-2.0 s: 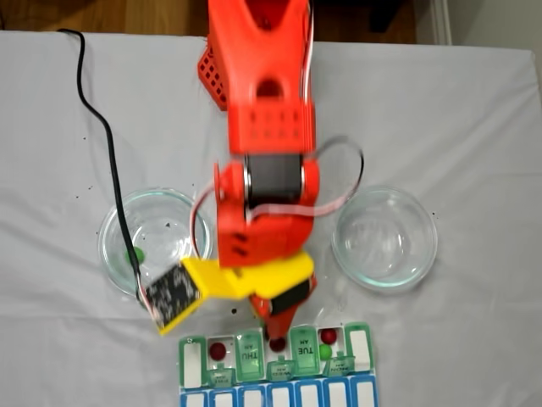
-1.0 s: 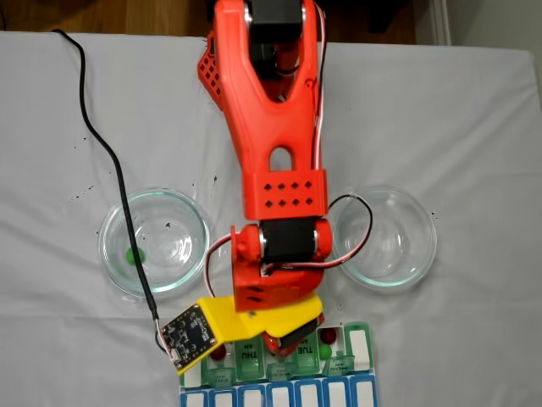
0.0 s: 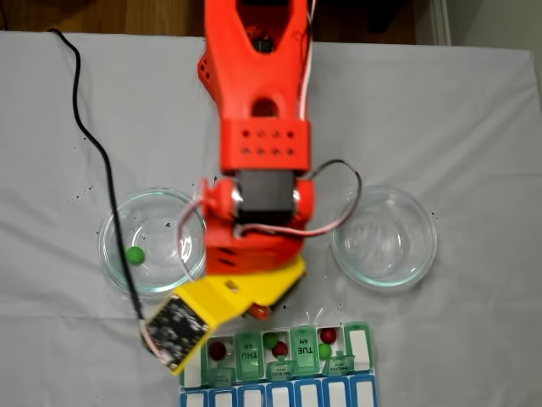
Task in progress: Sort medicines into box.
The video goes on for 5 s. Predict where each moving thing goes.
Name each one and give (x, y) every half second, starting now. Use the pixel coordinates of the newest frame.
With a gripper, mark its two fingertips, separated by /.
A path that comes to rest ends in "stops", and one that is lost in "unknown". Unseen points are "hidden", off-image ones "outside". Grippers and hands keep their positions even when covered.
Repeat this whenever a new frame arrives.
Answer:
gripper: (255, 314)/(256, 315) (169, 252)/(169, 252) (145, 239)/(159, 253) (140, 253)/(151, 265) (143, 251)/(155, 263) (138, 257)/(150, 270) (130, 264)/(143, 277) (130, 264)/(137, 271) (137, 251)/(144, 259) (193, 305)/(199, 314) (212, 341)/(217, 350)

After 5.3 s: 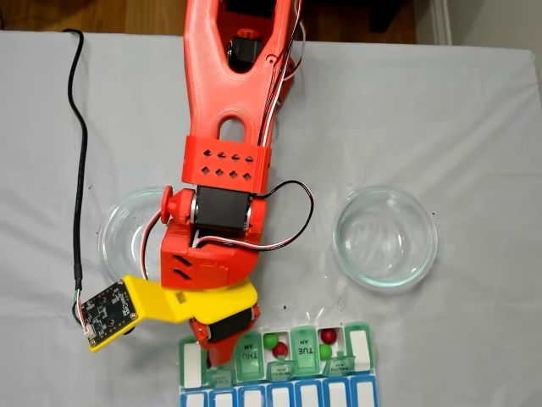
gripper: (211, 350)/(216, 359) (216, 339)/(222, 348) (216, 355)/(222, 364) (219, 327)/(225, 335) (218, 346)/(223, 355) (217, 356)/(222, 365) (220, 351)/(239, 382) (222, 339)/(223, 340) (329, 386)/(329, 386) (343, 381)/(343, 381) (350, 388)/(350, 388)

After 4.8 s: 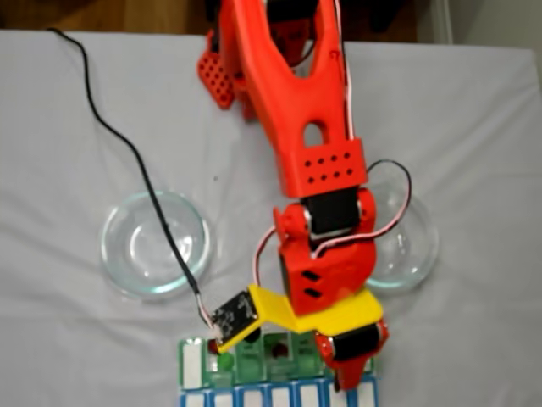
gripper: (347, 385)/(347, 385) (342, 377)/(342, 377) (333, 339)/(333, 339) (335, 331)/(335, 331) (341, 321)/(341, 321) (337, 315)/(337, 315) (329, 300)/(329, 301) (324, 291)/(324, 291) (317, 279)/(317, 279) (325, 304)/(325, 304) (299, 365)/(299, 365)

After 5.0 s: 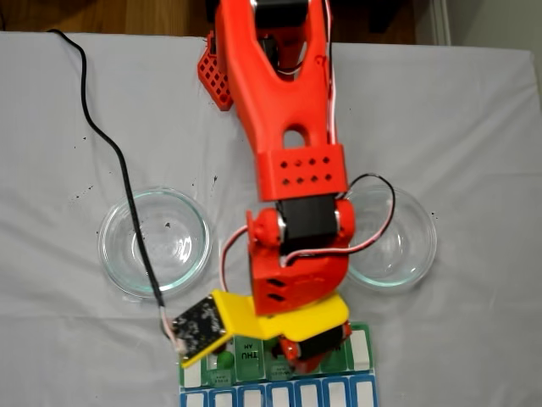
green WED pillbox lid: (281, 370) (281, 369) (280, 364) (278, 358) stops
gripper: (299, 365)/(299, 365) (288, 395)/(288, 395) (280, 355)/(280, 355) (279, 339)/(279, 339) (284, 332)/(284, 332) (286, 323)/(286, 323) (275, 333)/(275, 333) (251, 397)/(252, 397) outside (236, 381)/(236, 381) (218, 377)/(218, 377)

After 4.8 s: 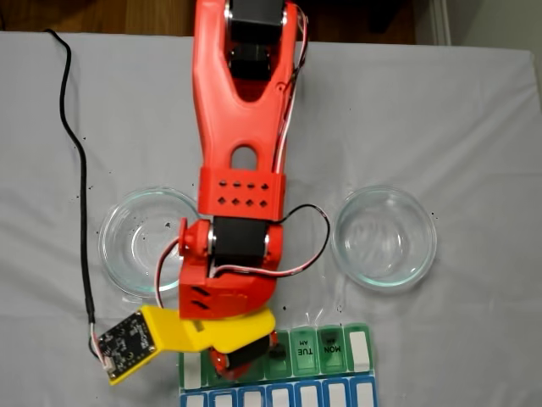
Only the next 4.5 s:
green FRI pillbox lid: (221, 371) (221, 364) stops
gripper: (227, 373)/(227, 373) (223, 364)/(223, 364) (228, 344)/(228, 344) (246, 354)/(246, 355) (269, 259)/(269, 259) (269, 176)/(269, 176) (262, 159)/(263, 159) stops

